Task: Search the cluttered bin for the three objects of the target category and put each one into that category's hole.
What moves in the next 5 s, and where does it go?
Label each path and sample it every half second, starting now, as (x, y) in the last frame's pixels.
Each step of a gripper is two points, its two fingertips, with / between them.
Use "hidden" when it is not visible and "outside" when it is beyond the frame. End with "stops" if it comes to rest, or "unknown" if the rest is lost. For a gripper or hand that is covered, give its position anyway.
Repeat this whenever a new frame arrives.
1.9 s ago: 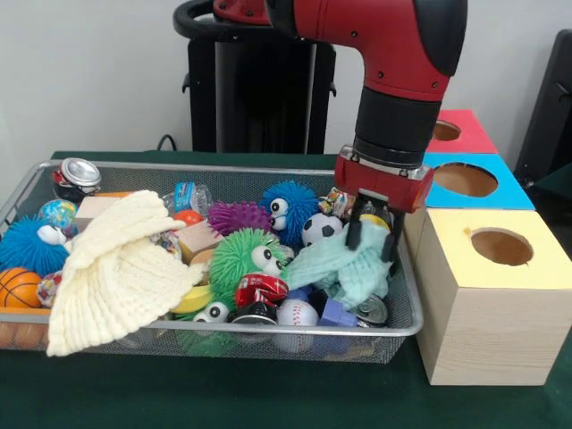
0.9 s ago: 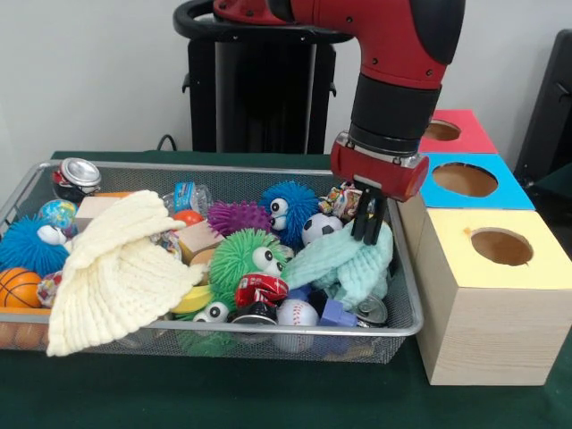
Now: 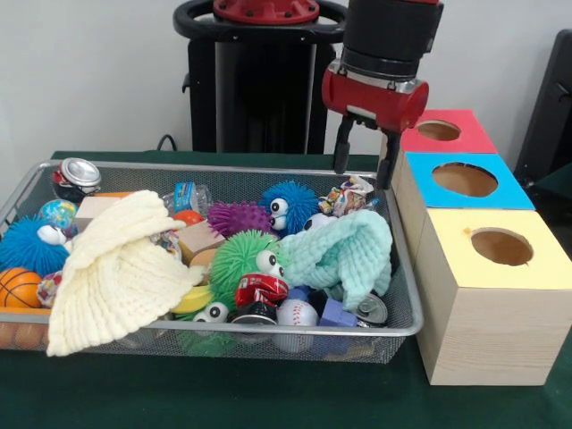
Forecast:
gripper: (369, 184)/(336, 171) (346, 180)/(314, 167) (316, 194)/(288, 180) (347, 206)/(323, 190) (343, 207)/(326, 190) (328, 212)/(312, 194) (342, 185)/(326, 166) (350, 176)/(333, 156) (324, 222)/(306, 201) (322, 255)/(301, 232) (329, 269)/(306, 246)

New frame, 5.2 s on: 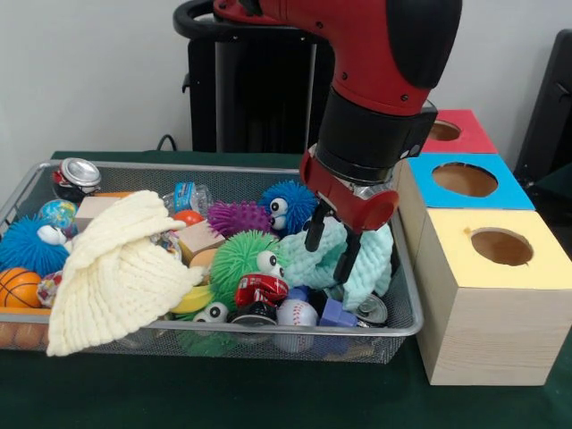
mint green knitted cloth: (341, 256) (341, 256) (341, 256) (341, 256) (341, 256) (343, 256) (345, 255) (343, 255) (342, 246) (349, 214) (339, 179)
gripper: (329, 270)/(306, 247) (330, 262)/(307, 239) (346, 231)/(323, 210) (330, 222)/(309, 203) (304, 257)/(284, 238) (299, 271)/(280, 252) (320, 266)/(302, 248) (302, 250)/(301, 250) (313, 235)/(313, 235) (338, 168)/(338, 168) (333, 131)/(333, 131)

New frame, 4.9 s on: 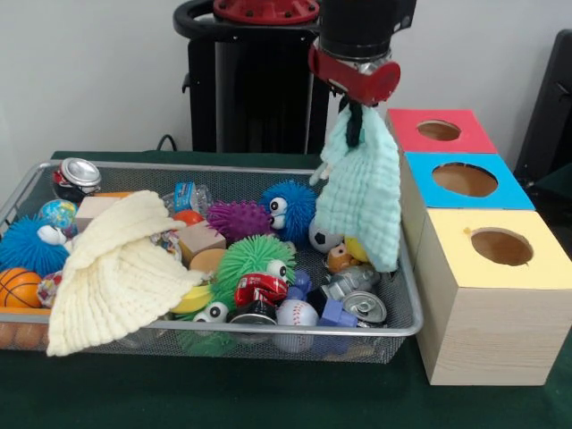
mint green knitted cloth: (360, 186) (288, 164) (236, 161) (228, 222) (228, 244) stops
gripper: (341, 142)/(341, 142) (277, 114)/(277, 114) (195, 110)/(195, 110) (214, 130)/(193, 115) (239, 138)/(216, 123) (271, 149)/(244, 135) (303, 215)/(273, 203) (322, 232)/(295, 220) (335, 205)/(310, 193) (341, 209)/(316, 197) (335, 211)/(311, 198)

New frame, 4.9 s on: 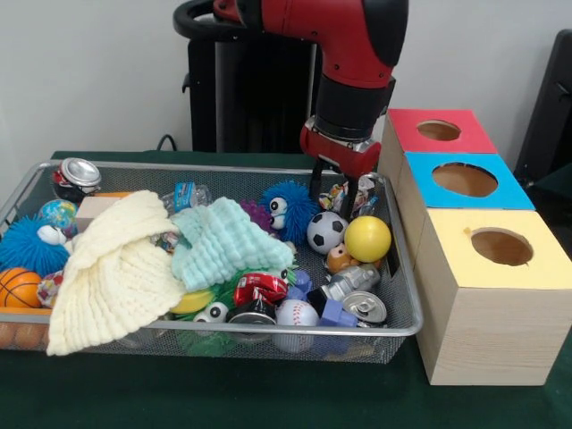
gripper: (335, 211)/(311, 199) (327, 208)/(303, 195) (307, 235)/(283, 220) (297, 278)/(272, 262) (340, 277)/(314, 261) (367, 246)/(342, 232) (359, 248)/(336, 234) (350, 264)/(328, 249) (334, 249)/(312, 235) (290, 229)/(271, 214) (293, 223)/(273, 208)

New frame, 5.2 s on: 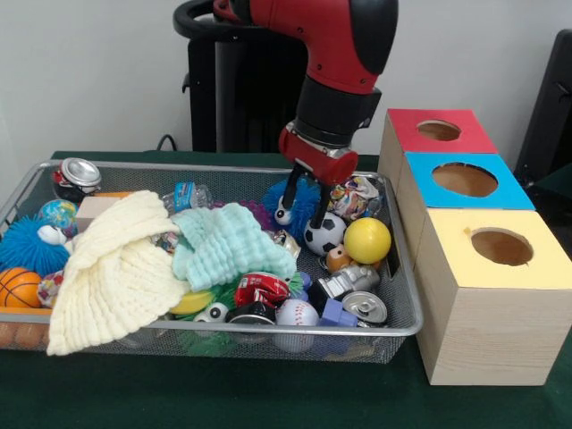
yellow ball: (367, 240) (367, 240) (367, 242) (367, 242) (369, 241) (372, 238) (376, 233) (378, 233) (377, 237) (375, 245) (371, 243)
gripper: (308, 220)/(287, 205) (313, 223)/(291, 209) (302, 258)/(280, 245) (302, 270)/(280, 256) (310, 267)/(288, 254) (329, 255)/(304, 244) (336, 247)/(310, 236) (340, 251)/(313, 240) (341, 257)/(314, 246) (339, 272)/(313, 261) (336, 258)/(309, 248)

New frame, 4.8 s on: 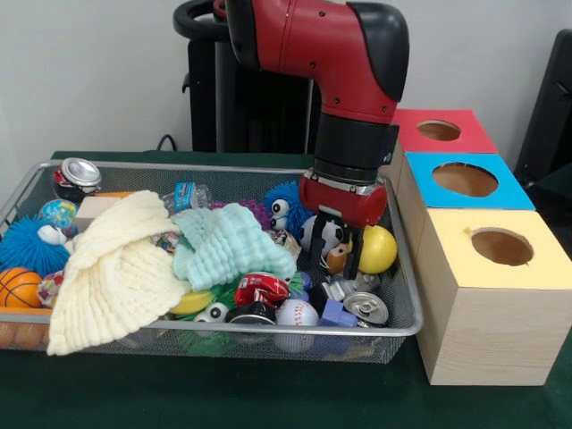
small soccer ball: (321, 236) (321, 236) (321, 236) (321, 236) (319, 237) (318, 239) (317, 240) (316, 242) (316, 244) (309, 255) (307, 259)
blue spiky googly-eyed ball: (291, 211) (291, 211) (291, 211) (291, 211) (293, 213) (294, 216) (294, 217) (292, 216) (292, 217) (290, 224) (289, 228)
crumpled colourful paper: hidden (348, 199) (348, 199) (348, 199) (347, 200) (345, 201) (346, 205) (346, 207) (347, 209) (347, 219) (346, 225)
gripper: (339, 273)/(312, 262) (330, 227)/(303, 218) (310, 181)/(282, 173) (318, 195)/(291, 189) (322, 206)/(296, 200) (323, 228)/(297, 222) (327, 231)/(300, 225) (330, 231)/(303, 225) (332, 234)/(305, 228) (330, 253)/(303, 245) (322, 269)/(296, 258)

